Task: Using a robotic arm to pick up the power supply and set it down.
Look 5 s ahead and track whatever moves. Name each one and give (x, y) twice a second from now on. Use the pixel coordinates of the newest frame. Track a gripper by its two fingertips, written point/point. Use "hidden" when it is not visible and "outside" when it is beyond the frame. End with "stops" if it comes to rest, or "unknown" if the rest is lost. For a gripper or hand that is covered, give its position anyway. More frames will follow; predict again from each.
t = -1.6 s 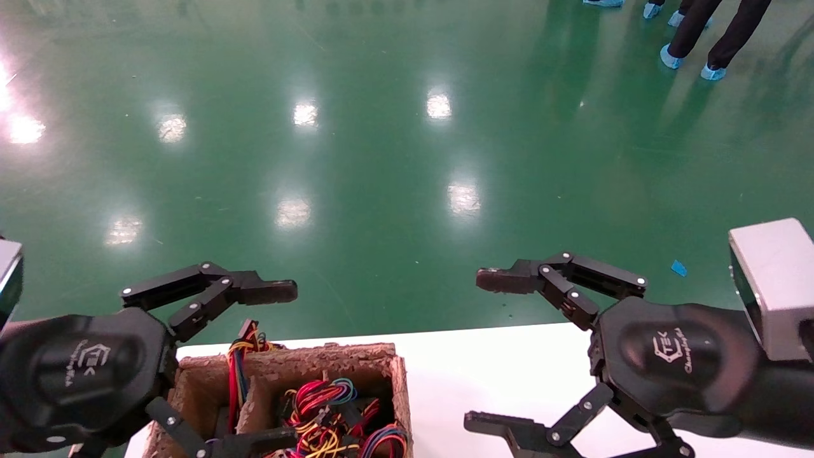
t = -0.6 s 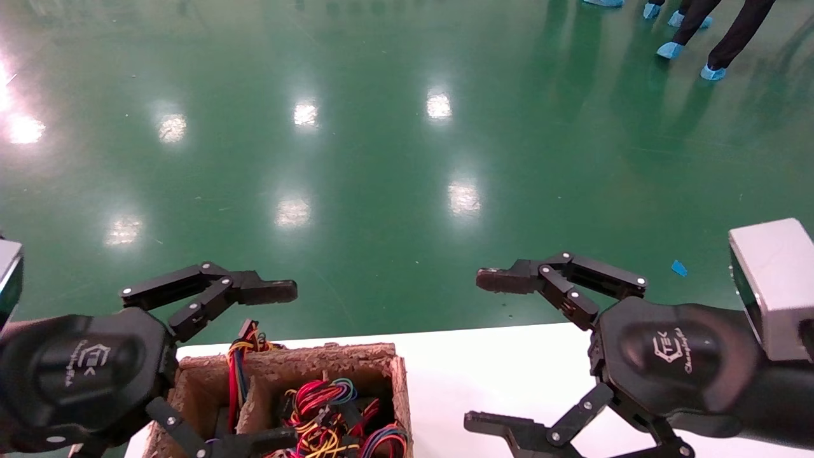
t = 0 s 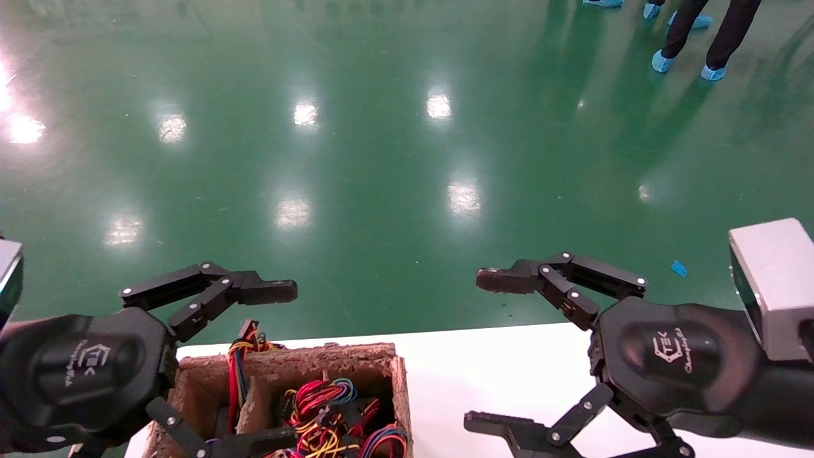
gray power supply with colored cables: (369, 449) (369, 449) (369, 449) (369, 449) (369, 449) (369, 449) (369, 449) (369, 449) (361, 443) (370, 402) (462, 325)
left gripper: (295, 290)/(295, 436) (294, 288)/(294, 434) (294, 288)/(294, 434) (300, 295)/(301, 426) (308, 306)/(311, 408) (318, 331)/(320, 374) (318, 347)/(319, 356) stops
right gripper: (478, 279)/(466, 421) (473, 289)/(462, 431) (452, 320)/(444, 447) (410, 368)/(408, 457) (375, 404)/(377, 457) (370, 423)/(370, 457) (375, 457)/(375, 457) (380, 456)/(380, 457) (374, 420)/(372, 434) (407, 305)/(404, 326) (516, 191)/(512, 212)

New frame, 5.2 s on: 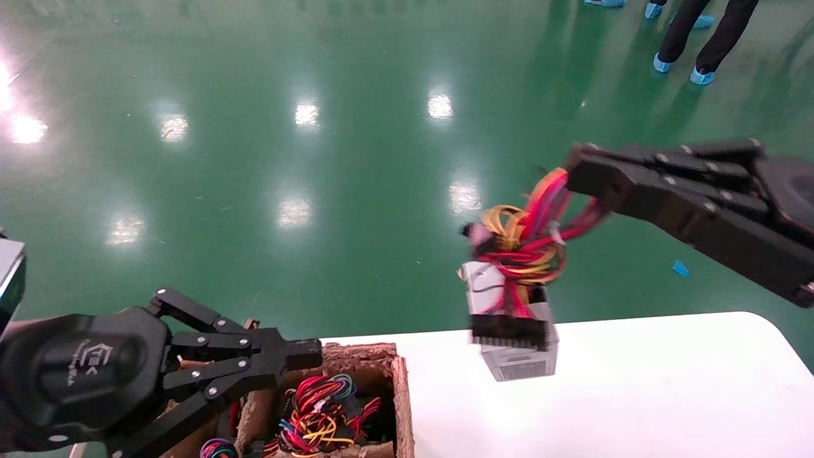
gray power supply with colored cables: (518, 290) (632, 355) (688, 376) (729, 387) (730, 374) (705, 343) (714, 369) (686, 329) (678, 336) stops
right gripper: (572, 156)/(567, 176) (688, 259)/(683, 272) outside outside outside (771, 293)/(766, 300) (782, 286)/(777, 294) (768, 270)/(763, 277) (775, 298)/(769, 305) (779, 312)/(774, 321) (790, 316)/(782, 324)

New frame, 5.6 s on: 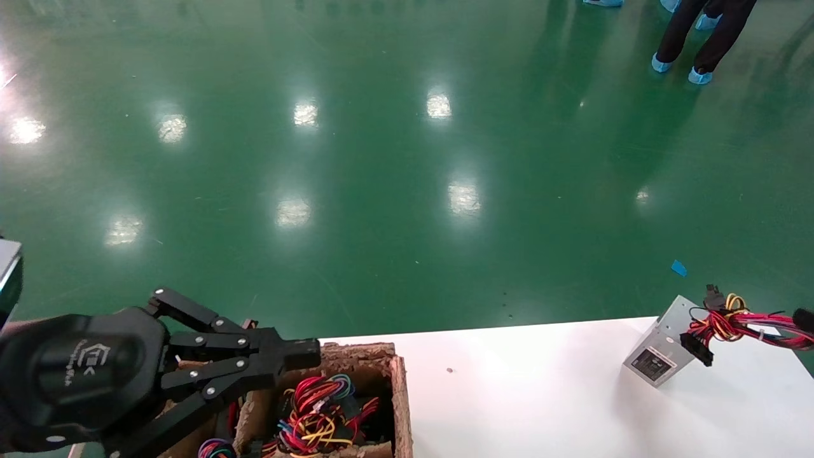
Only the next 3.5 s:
left gripper: (317, 347)/(318, 356) (319, 347)/(320, 356) (319, 337)/(320, 366) (313, 312)/(315, 398) (300, 294)/(301, 427) (296, 291)/(296, 435) stops
right gripper: (808, 313)/(795, 318) (783, 256)/(743, 290) (674, 242)/(649, 293) (589, 243)/(570, 321) (505, 267)/(492, 391) (472, 287)/(460, 435) stops

